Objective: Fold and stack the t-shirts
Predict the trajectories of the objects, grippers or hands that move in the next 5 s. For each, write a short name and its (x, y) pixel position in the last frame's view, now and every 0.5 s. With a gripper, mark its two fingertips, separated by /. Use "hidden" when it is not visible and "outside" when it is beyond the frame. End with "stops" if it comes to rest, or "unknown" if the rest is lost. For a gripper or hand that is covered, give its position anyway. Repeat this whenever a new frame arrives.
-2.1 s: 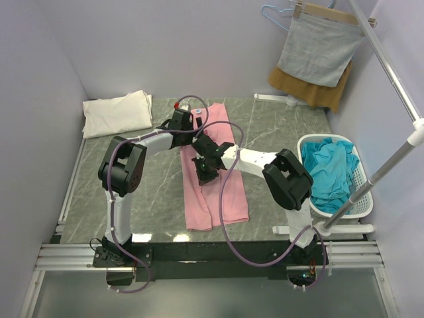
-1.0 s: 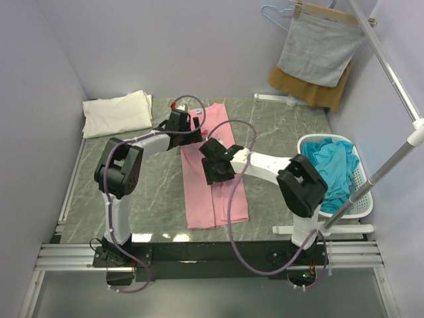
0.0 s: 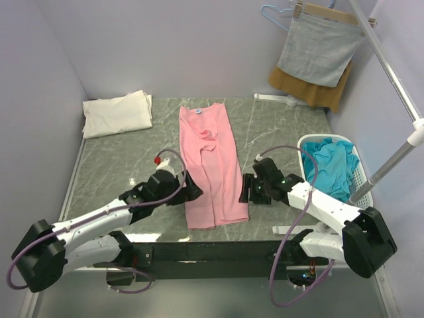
pink t-shirt: (213, 168) (213, 168) (213, 168) (211, 171) (209, 179) (206, 165) (207, 163) (206, 161) stops
robot's left gripper: (184, 196)/(202, 191) (181, 222)/(200, 217) (190, 224)/(203, 220) (192, 227)/(192, 227) (197, 244)/(197, 244) (194, 198)/(194, 198) (192, 176)/(192, 176) (187, 172)/(187, 172) (168, 165)/(188, 158) stops
robot's right gripper: (240, 200)/(253, 202) (241, 210)/(254, 213) (242, 215)/(245, 216) (242, 216)/(242, 216) (240, 223)/(240, 223) (232, 190)/(232, 190) (230, 171)/(230, 171) (229, 161)/(229, 161) (230, 150)/(244, 151) (218, 156)/(229, 156) (217, 159)/(229, 159)

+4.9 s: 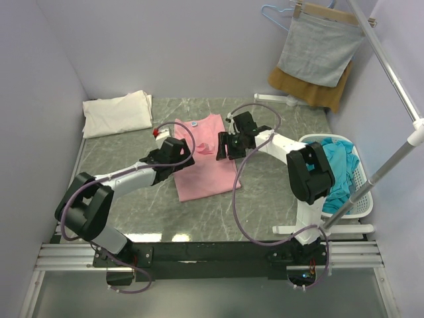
pink t-shirt: (205, 159) (205, 159) (205, 159) (205, 159) (205, 159) (205, 159) (205, 159) (206, 159) (206, 159) (209, 164) (211, 166)
robot's left gripper: (171, 165)/(190, 158) (170, 168)/(189, 160) (173, 167)/(190, 160) (177, 162)/(188, 158) (171, 170)/(190, 162) (161, 181)/(180, 172) (169, 193)/(184, 186) (180, 198)/(188, 194) (185, 195)/(185, 195) (184, 199)/(184, 199) (190, 192)/(190, 192)
robot's right gripper: (217, 159)/(229, 158) (220, 160)/(231, 159) (225, 161)/(225, 161) (230, 162)/(230, 162) (227, 163)/(243, 162) (232, 168)/(249, 169) (230, 185)/(244, 186) (228, 186)/(241, 188) (230, 188)/(231, 188) (236, 192)/(236, 192) (235, 186)/(235, 186)

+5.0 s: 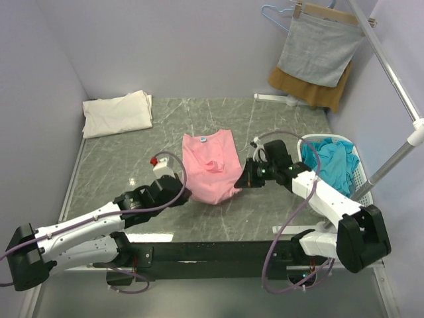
pink t-shirt: (211, 166) (210, 156) (211, 146) (211, 144) (211, 144) (211, 142) (209, 139) (208, 138) (206, 140) (210, 155) (212, 164)
robot's left gripper: (190, 192)/(190, 192) (180, 151)/(180, 151) (175, 130)/(190, 124) (177, 121)/(194, 114) (190, 129)/(205, 123) (191, 127)/(206, 122) (187, 125)/(202, 121) (175, 119)/(192, 113) (180, 148)/(195, 141) (186, 164)/(197, 160) (173, 173)/(191, 168)
robot's right gripper: (235, 186)/(235, 186) (226, 145)/(226, 145) (222, 124)/(231, 128) (223, 115)/(234, 118) (211, 126)/(221, 129) (216, 119)/(227, 122) (227, 118)/(238, 123) (224, 128)/(237, 132) (222, 141)/(228, 143) (231, 164)/(231, 164) (236, 160)/(251, 163)

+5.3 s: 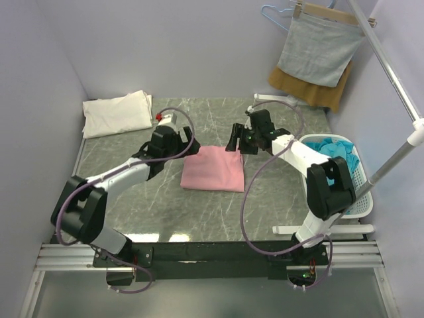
pink t-shirt: (213, 169) (213, 169) (212, 167) (213, 167) (214, 167) (215, 166) (216, 165) (216, 165) (216, 165) (216, 165) (227, 168)
robot's left gripper: (180, 149)/(199, 145) (192, 153)/(209, 150) (190, 148)/(206, 144) (181, 141)/(197, 136) (197, 148)/(213, 147) (193, 169)/(209, 166) (190, 174)/(206, 170) (183, 145)/(202, 141) (167, 155)/(186, 151) (179, 161)/(194, 159) (205, 168)/(212, 168)
robot's right gripper: (226, 150)/(239, 152) (219, 157)/(231, 160) (218, 160)/(230, 162) (219, 158)/(231, 161) (219, 146)/(232, 147) (222, 152)/(236, 155) (226, 148)/(241, 151) (233, 139)/(248, 142) (237, 156)/(252, 159) (237, 158)/(252, 162) (237, 165)/(252, 169)

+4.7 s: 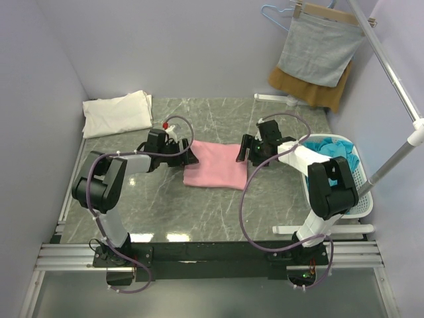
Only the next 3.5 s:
pink t-shirt: (216, 165) (222, 159) (193, 130) (156, 121) (120, 112) (118, 113) stops
robot's left gripper: (186, 163)/(199, 162) (212, 168)/(212, 168) (174, 102)/(174, 102) (123, 112)/(123, 112) (102, 114)/(102, 114) (88, 116)/(106, 107) (128, 96)/(150, 92) (165, 140)/(186, 140)
robot's right gripper: (237, 160)/(252, 164) (234, 162)/(248, 167) (233, 162)/(247, 167) (230, 160)/(244, 164) (230, 159)/(243, 163) (229, 159)/(243, 163) (240, 151)/(259, 154) (265, 148)/(286, 153)

